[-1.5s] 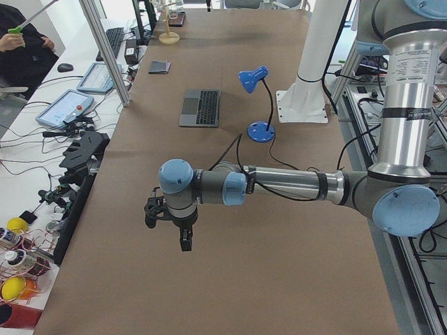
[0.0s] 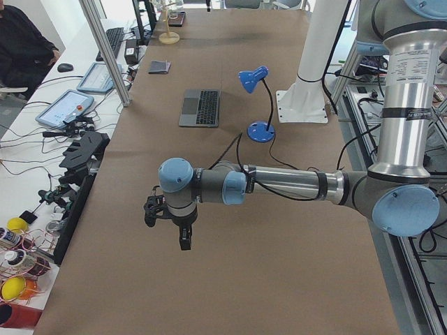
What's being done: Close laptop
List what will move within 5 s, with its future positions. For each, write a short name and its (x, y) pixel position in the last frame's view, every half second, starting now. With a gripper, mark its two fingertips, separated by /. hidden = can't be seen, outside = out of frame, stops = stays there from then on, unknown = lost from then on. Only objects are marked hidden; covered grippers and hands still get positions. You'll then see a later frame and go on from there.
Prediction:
left gripper: (186, 250)/(186, 248) (177, 240)/(177, 238) (168, 231)/(168, 229) (159, 199)/(161, 198) (166, 163)/(168, 162) (187, 133)/(189, 132) (206, 107)/(208, 107) (216, 103)/(218, 102) (225, 98)/(228, 98) (229, 97)/(231, 97) (231, 97)/(233, 96)
right gripper: (209, 12)/(209, 10) (207, 12)/(207, 11) (205, 13)/(205, 12) (200, 20)/(200, 19) (202, 29)/(201, 27) (210, 37)/(208, 36) (218, 44)/(216, 43) (227, 49)/(225, 48) (237, 53)/(235, 52) (239, 57)/(237, 56) (241, 61)/(239, 61)

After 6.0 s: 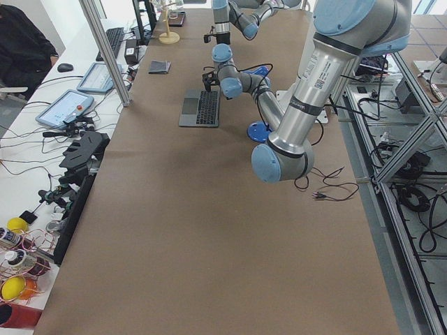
left gripper: (228, 99)/(230, 98) (222, 98)/(224, 97) (208, 101)/(210, 100) (196, 105)/(198, 104) (191, 109)/(193, 108) (188, 113)/(190, 112) (185, 116)/(187, 116) (180, 116)/(182, 116) (175, 116)/(177, 115) (177, 139)/(178, 138) (181, 166)/(181, 165)
right gripper: (226, 66)/(224, 65) (218, 66)/(216, 65) (208, 70)/(206, 69) (198, 77)/(196, 77) (193, 84)/(191, 83) (191, 88)/(189, 87) (189, 88)/(187, 87) (183, 71)/(181, 71) (178, 55)/(175, 54) (188, 42)/(186, 41) (201, 29)/(199, 29)

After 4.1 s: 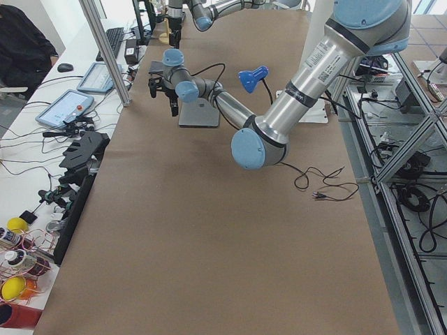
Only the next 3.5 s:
left gripper: (174, 116)/(176, 115) (178, 143)/(179, 142) (181, 170)/(182, 169) (185, 199)/(185, 197) (188, 237)/(188, 235) (190, 243)/(190, 241) stops
right gripper: (177, 52)/(175, 52) (190, 40)/(188, 39) (203, 27)/(201, 27) (214, 16)/(214, 15) (214, 14)/(214, 13) stops

